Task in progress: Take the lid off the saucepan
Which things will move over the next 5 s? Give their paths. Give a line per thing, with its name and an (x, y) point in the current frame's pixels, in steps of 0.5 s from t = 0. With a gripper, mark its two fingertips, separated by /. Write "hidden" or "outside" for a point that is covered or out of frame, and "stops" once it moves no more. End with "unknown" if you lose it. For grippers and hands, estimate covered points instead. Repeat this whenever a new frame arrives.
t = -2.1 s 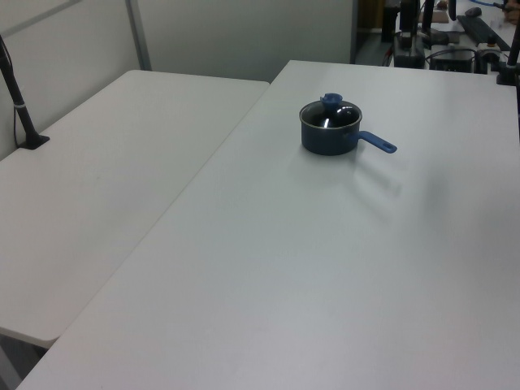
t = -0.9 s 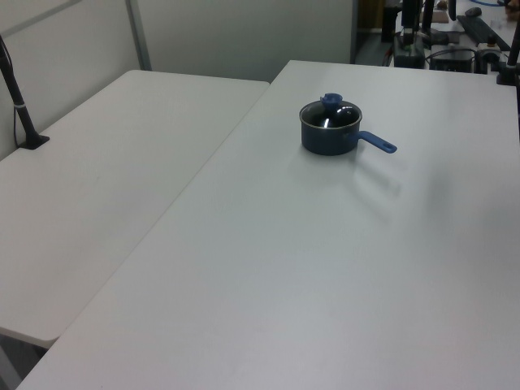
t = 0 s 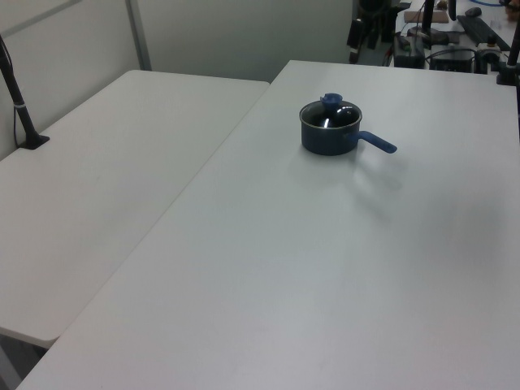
gripper: (371, 49)/(355, 61) (358, 60)/(340, 72) (352, 72)/(335, 85) (345, 87)/(328, 100) (343, 88)/(326, 102) (342, 89)/(325, 102) (342, 94)/(325, 108) (341, 99)/(326, 112) (339, 100)/(326, 112) (338, 101)/(326, 111) (335, 91)/(324, 100)

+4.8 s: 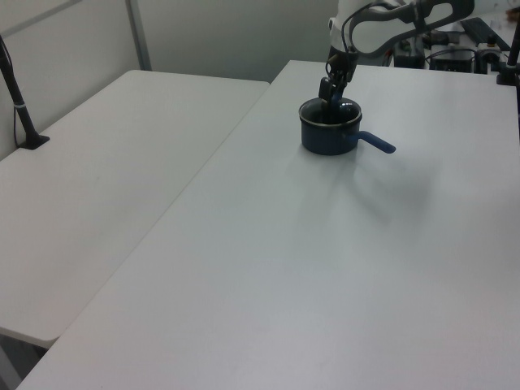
glass lid with blue knob: (331, 110) (323, 103) (313, 106) (300, 127) (303, 163) (325, 179) (351, 186) (372, 186) (387, 191) (400, 200) (401, 204)
gripper: (337, 99)/(325, 108) (333, 83)/(321, 93) (320, 92)/(310, 103) (305, 114)/(296, 126) (306, 148)/(299, 163) (326, 164)/(321, 180) (352, 172)/(349, 189) (371, 171)/(369, 188) (386, 175)/(387, 192) (399, 184)/(400, 201) (402, 188)/(403, 205)

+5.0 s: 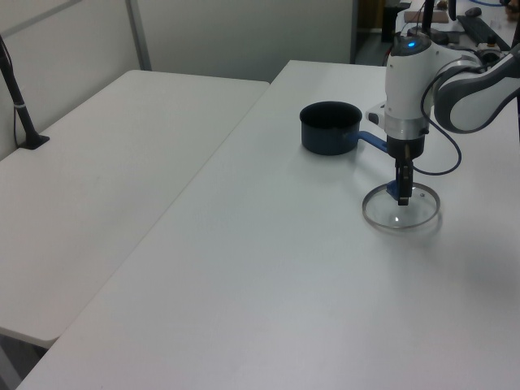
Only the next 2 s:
gripper: (401, 188)/(403, 205) (404, 193)/(406, 210) (403, 185)/(406, 210) (398, 157)/(398, 181) (392, 105)/(387, 125)

